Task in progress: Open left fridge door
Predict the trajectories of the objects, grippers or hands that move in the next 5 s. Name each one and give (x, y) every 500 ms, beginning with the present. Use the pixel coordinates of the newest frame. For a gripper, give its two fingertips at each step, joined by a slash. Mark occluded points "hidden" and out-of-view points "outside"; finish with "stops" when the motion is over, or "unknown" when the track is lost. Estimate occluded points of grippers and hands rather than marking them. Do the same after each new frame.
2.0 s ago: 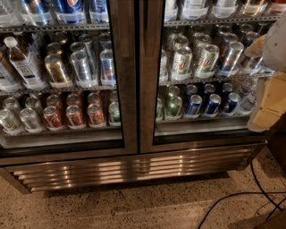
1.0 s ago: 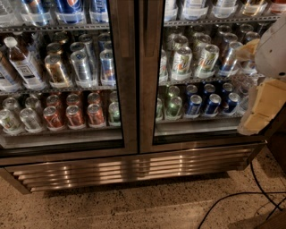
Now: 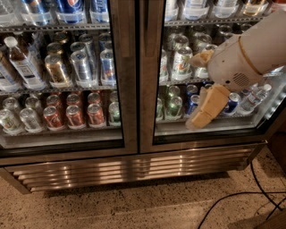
robot gripper with yellow fingers: (190, 62)/(188, 126) (169, 62)/(166, 123) (153, 59)/(147, 123) (141, 54)/(135, 122) (138, 46)/(131, 117) (135, 29)/(121, 104) (131, 13)/(111, 90) (133, 14)/(110, 81) (130, 13)/(105, 74) (127, 10)/(96, 70) (126, 10)/(94, 69)

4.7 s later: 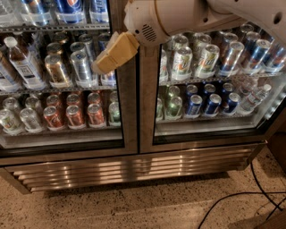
robot gripper with yellow fingers: (126, 8)/(93, 68) (126, 11)/(95, 70) (126, 13)/(96, 71) (126, 15)/(98, 72) (126, 16)/(97, 67) (126, 20)/(102, 52) (126, 23)/(105, 44) (126, 24)/(107, 41) (125, 23)/(109, 38) (124, 21)/(112, 35) (124, 20)/(112, 34)

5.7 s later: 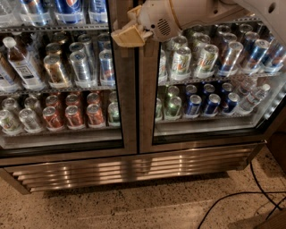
robot gripper with yellow fingers: (123, 21)/(112, 34) (123, 20)/(112, 34) (123, 20)/(112, 34) (123, 20)/(112, 34) (123, 20)/(113, 34) (123, 20)/(113, 34) (122, 20)/(112, 34) (122, 20)/(112, 31) (121, 21)/(111, 32) (119, 23)/(109, 35) (118, 25)/(108, 38)

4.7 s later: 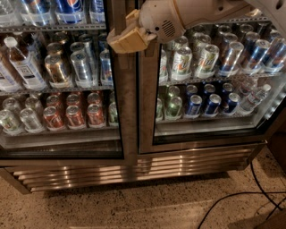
robot gripper with yellow fingers: (118, 25)/(108, 38) (118, 25)/(107, 39) (117, 27)/(106, 41) (116, 29)/(106, 43) (115, 30)/(105, 45) (115, 31)/(105, 46) (114, 33)/(103, 48) (112, 35)/(102, 51) (111, 37)/(101, 53) (112, 36)/(102, 52) (113, 35)/(103, 52)

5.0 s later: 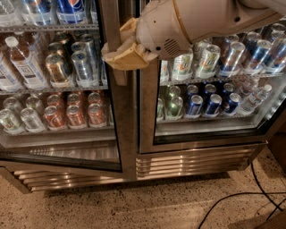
steel-framed glass fridge door: (67, 89) (62, 98) (48, 126) (47, 127) (45, 128) (43, 129) (42, 130) (41, 131) (40, 132) (38, 134) (37, 135)
robot gripper with yellow fingers: (113, 35)/(103, 52) (168, 34)/(149, 80) (279, 29)/(213, 106) (266, 25)/(205, 103) (208, 20)/(180, 102) (157, 25)/(155, 115) (137, 48)/(132, 143) (117, 59)/(111, 145) (110, 56)/(101, 137) (107, 49)/(98, 128) (103, 38)/(99, 111)

